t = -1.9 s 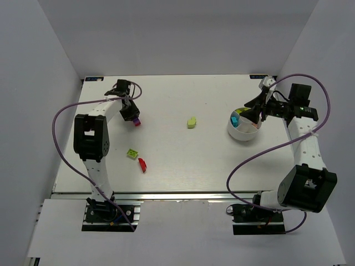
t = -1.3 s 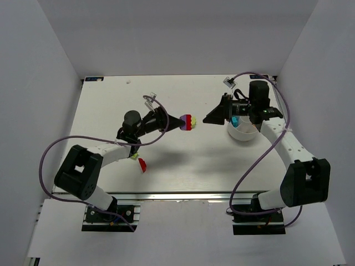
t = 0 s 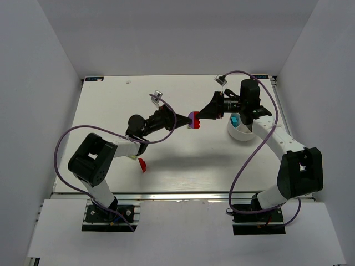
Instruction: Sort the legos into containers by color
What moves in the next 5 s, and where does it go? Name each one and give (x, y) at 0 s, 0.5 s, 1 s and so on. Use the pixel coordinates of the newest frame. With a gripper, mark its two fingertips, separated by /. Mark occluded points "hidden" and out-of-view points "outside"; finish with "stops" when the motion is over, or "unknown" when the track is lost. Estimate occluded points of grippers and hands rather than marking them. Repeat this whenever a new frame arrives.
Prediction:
purple lego brick: (191, 120) (192, 120) (185, 118) (181, 118) (179, 123) (179, 123) (179, 123) (179, 122) (179, 122) (184, 124) (196, 131)
red lego brick: (197, 120) (198, 120) (221, 118) (240, 121) (246, 126) (250, 124) (249, 126) (249, 126) (248, 128) (246, 131) hidden
robot's left gripper: (192, 120)/(192, 120) (193, 119)/(192, 119) (184, 118)/(185, 118) (180, 117)/(181, 118) (179, 122)/(180, 123) (178, 122)/(180, 123) (178, 122)/(180, 123) (178, 122)/(180, 122) (178, 121)/(180, 122) (183, 122)/(184, 123) (197, 132)/(199, 134)
robot's right gripper: (195, 115)/(196, 115) (197, 115)/(198, 115) (219, 115)/(220, 114) (239, 118)/(244, 116) (247, 124)/(253, 124) (251, 121)/(257, 121) (250, 124)/(256, 124) (250, 124)/(256, 124) (245, 125)/(256, 125) (241, 121)/(258, 118) (217, 129)/(221, 120)

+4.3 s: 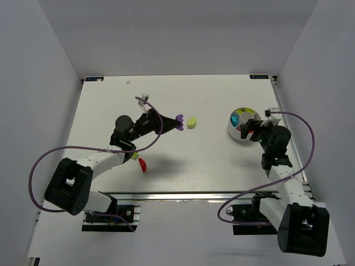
purple lego brick: (180, 122) (193, 129) (202, 137) (205, 139) (206, 140) (211, 133) (235, 120) (252, 117) (258, 116) (258, 117) (257, 120)
robot's left gripper: (179, 122)/(181, 122) (192, 128)/(194, 129) (203, 136)/(204, 139) (205, 137)/(205, 140) (206, 138)/(207, 141) (204, 134)/(207, 141) (170, 125)/(183, 126) (147, 131)/(162, 128) (142, 138)/(156, 134) (141, 141)/(155, 135) (137, 152)/(147, 146)
robot's right gripper: (242, 124)/(258, 124) (228, 121)/(232, 116) (211, 131)/(213, 123) (207, 138)/(206, 128) (205, 137)/(204, 132) (206, 135)/(205, 131) (234, 118)/(238, 114) (259, 108)/(265, 107) (262, 109)/(268, 111) (260, 112)/(266, 113) (257, 111)/(267, 114)

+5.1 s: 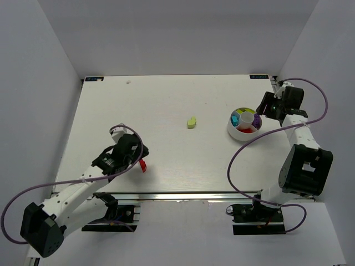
red curved lego brick: (143, 165) (143, 165) (143, 165) (149, 160) (176, 145) (224, 129) (244, 124) (252, 122) (250, 123) (248, 124) (245, 129)
robot's left gripper: (136, 154)/(147, 148) (136, 161)/(147, 156) (136, 161)/(144, 157) (141, 162)/(145, 160) (183, 138)/(187, 137) (230, 124)/(231, 127) (248, 122)/(248, 126) (255, 121)/(255, 125) (253, 123)/(254, 126) (252, 122)/(253, 125) (251, 120)/(253, 125)
robot's right gripper: (257, 110)/(268, 113) (263, 100)/(266, 100) (262, 99)/(266, 98) (263, 97)/(267, 97) (256, 99)/(256, 99) (255, 98)/(255, 98) (256, 96)/(256, 96) stops

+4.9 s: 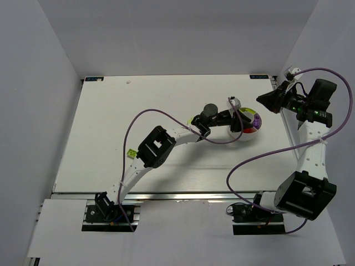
robot's left gripper: (251, 120)/(253, 125) (249, 114)/(250, 116) (193, 105)/(195, 105) (143, 132)/(156, 127) (131, 139)/(144, 131) (127, 147)/(140, 137) (111, 150)/(123, 137) (88, 147)/(100, 131) (85, 153)/(97, 137) (84, 156)/(95, 139) (94, 149)/(105, 134)
robot's right gripper: (257, 98)/(258, 97) (257, 95)/(260, 91) (240, 95)/(247, 87) (201, 111)/(213, 104) (185, 116)/(199, 113) (184, 118)/(197, 114) (154, 141)/(156, 127) (134, 160)/(141, 146) (130, 157)/(137, 144) (132, 156)/(134, 151) (157, 132)/(158, 125)

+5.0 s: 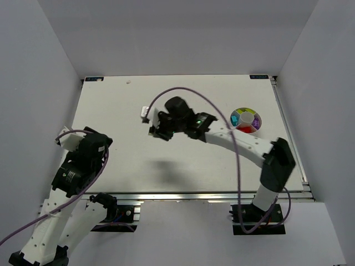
lime square lego brick: hidden (227, 103) (247, 105) (254, 109) (253, 110) (246, 114) (246, 118) (246, 118) (246, 119) (246, 119) hidden
robot's left gripper: (93, 150)/(104, 135) (120, 140)/(131, 130) (129, 138)/(140, 128) (136, 139)/(147, 130) (151, 140)/(162, 134) (152, 141)/(163, 134) (152, 142)/(163, 135) (153, 145)/(163, 137) (151, 143)/(162, 135) (151, 142)/(162, 134) (151, 145)/(160, 137)
robot's right gripper: (153, 136)/(155, 129) (226, 106)/(230, 101) (250, 110)/(255, 106) (255, 115)/(259, 110) (252, 116)/(256, 112) (246, 120)/(252, 112) (239, 115)/(247, 102) (207, 129)/(209, 116) (197, 119)/(201, 105) (199, 125)/(199, 109) (200, 131)/(198, 116)

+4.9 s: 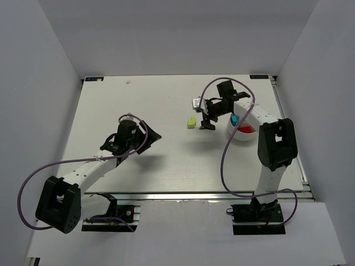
lime rounded lego piece: (191, 124) (191, 124) (191, 124) (191, 124) (190, 125) (187, 129) (187, 134) (186, 136) (184, 138) (182, 141) (182, 141)
lime lego brick: (193, 121) (193, 121) (193, 121) (193, 121) (193, 123) (190, 127) (191, 131) (190, 132) (195, 131) hidden (240, 112)
robot's left gripper: (150, 145)/(160, 137) (151, 146)/(161, 138) (151, 148)/(161, 139) (151, 147)/(161, 139) (165, 138)/(172, 130) (182, 140)/(188, 134) (186, 138)/(189, 134) (186, 137)/(188, 134) (185, 138)/(187, 135) (183, 140)/(185, 138) (183, 141)/(185, 138)
robot's right gripper: (199, 128)/(197, 113) (197, 125)/(196, 111) (195, 127)/(194, 114) (192, 128)/(192, 118) (192, 128)/(192, 120) (190, 133)/(188, 124) (190, 137)/(188, 127) (188, 139)/(186, 129) (200, 133)/(199, 123) (234, 124)/(237, 114) (244, 120)/(248, 111)

